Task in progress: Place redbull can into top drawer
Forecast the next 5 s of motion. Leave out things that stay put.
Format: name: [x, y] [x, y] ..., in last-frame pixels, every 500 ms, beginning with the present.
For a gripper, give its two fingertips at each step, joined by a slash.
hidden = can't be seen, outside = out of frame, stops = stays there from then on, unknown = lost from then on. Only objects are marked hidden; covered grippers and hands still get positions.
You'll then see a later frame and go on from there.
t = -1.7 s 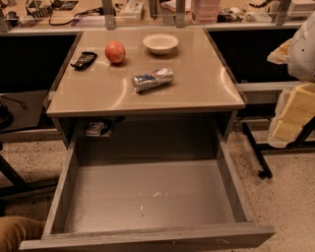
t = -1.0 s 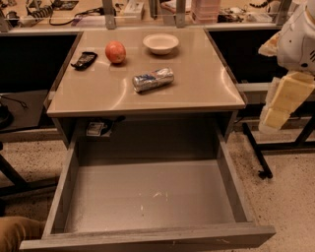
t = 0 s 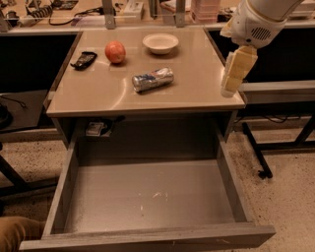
silver and blue Red Bull can: [153, 80] [153, 80] [153, 80] [153, 80] [153, 80] [153, 80] [153, 80] [153, 80] [152, 79] [150, 77] [147, 77]
robot gripper: [226, 94]/[221, 33] [213, 92]/[208, 34] [200, 89]/[195, 35] [186, 86]/[180, 36] [171, 85]/[160, 36] [160, 86]/[146, 39] [160, 91]/[146, 46] [159, 92]/[148, 55] [154, 85]/[149, 66] [151, 82]/[147, 68] [147, 79]/[144, 65]

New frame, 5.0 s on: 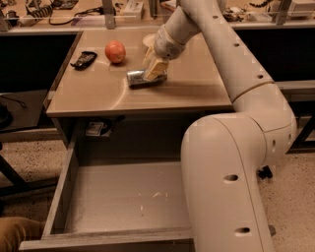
silver and blue Red Bull can: [147, 77] [148, 80] [147, 87] [144, 97] [141, 107] [140, 136] [140, 164] [148, 178] [153, 185] [153, 180] [153, 176]
robot gripper: [147, 79]/[144, 65] [147, 80]/[144, 69] [146, 86]/[142, 76] [143, 95]/[140, 86] [141, 104]/[137, 95] [141, 133]/[137, 124] [140, 161]/[137, 153] [146, 177]/[143, 170] [150, 186]/[148, 178] [151, 186]/[149, 179] [152, 187]/[151, 180]

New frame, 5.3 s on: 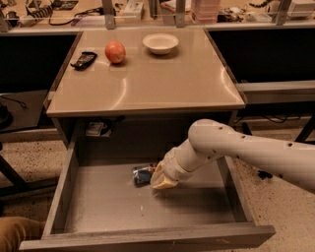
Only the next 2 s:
silver and blue Red Bull can: [153, 173] [151, 167] [149, 160] stops
robot gripper: [153, 187]/[152, 181] [159, 199]/[150, 168] [165, 210]/[149, 156] [178, 207]/[164, 145] [200, 203]/[190, 130]

